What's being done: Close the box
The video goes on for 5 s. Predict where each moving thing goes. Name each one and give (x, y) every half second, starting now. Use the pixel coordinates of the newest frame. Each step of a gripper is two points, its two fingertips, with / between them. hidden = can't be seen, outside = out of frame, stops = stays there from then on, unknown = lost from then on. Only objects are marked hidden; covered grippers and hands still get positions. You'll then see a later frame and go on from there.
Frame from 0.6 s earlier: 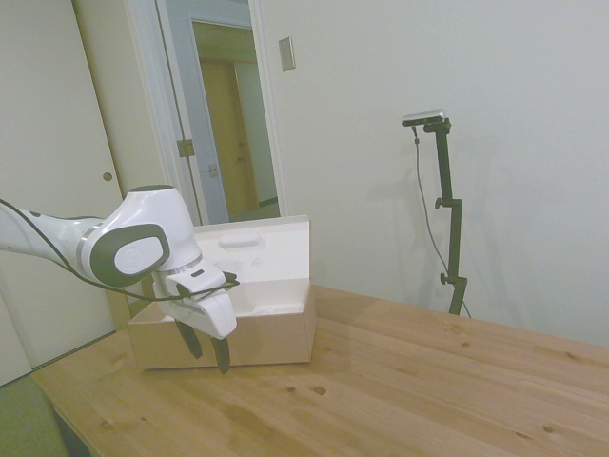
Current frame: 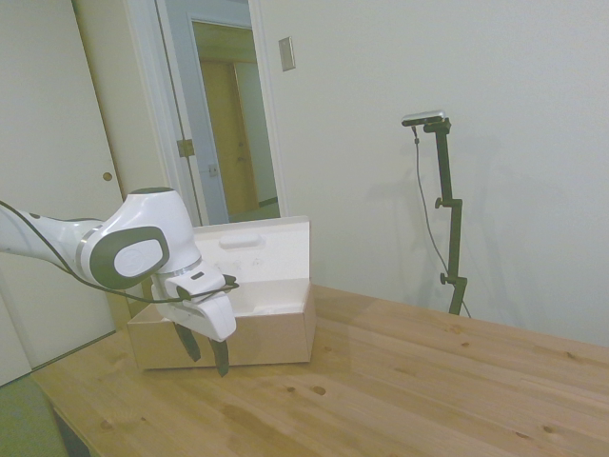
gripper: (222, 375)/(196, 362) (180, 339)/(154, 331) (160, 290)/(134, 286) (120, 232)/(94, 232) (115, 182)/(89, 185) (156, 152)/(129, 159) (186, 140)/(158, 150) (217, 144)/(190, 154) (246, 154)/(220, 162) (276, 175)/(251, 181) (280, 195)/(255, 200)

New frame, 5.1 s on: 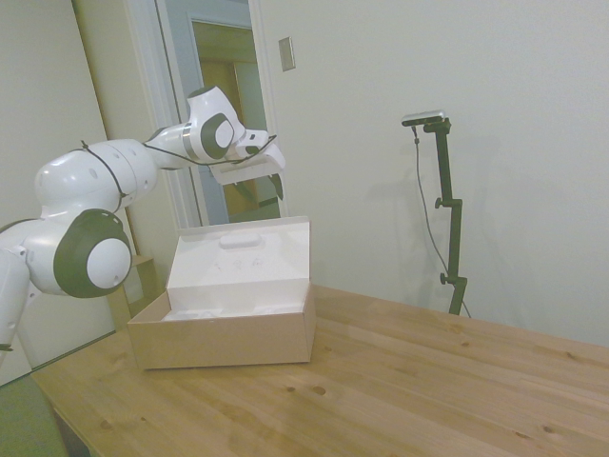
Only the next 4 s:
brown cardboard box with hinged lid: (230, 301) (230, 301) (230, 301) (230, 300) (229, 299) (228, 296) (227, 296) (225, 304) (224, 319)
gripper: (283, 201)/(258, 205) (290, 216)/(265, 220) (288, 222)/(263, 226) (280, 227)/(256, 230) (275, 220)/(251, 224) (247, 222)/(224, 225) (213, 226)/(193, 233) (184, 224)/(167, 230) (183, 207)/(163, 213)

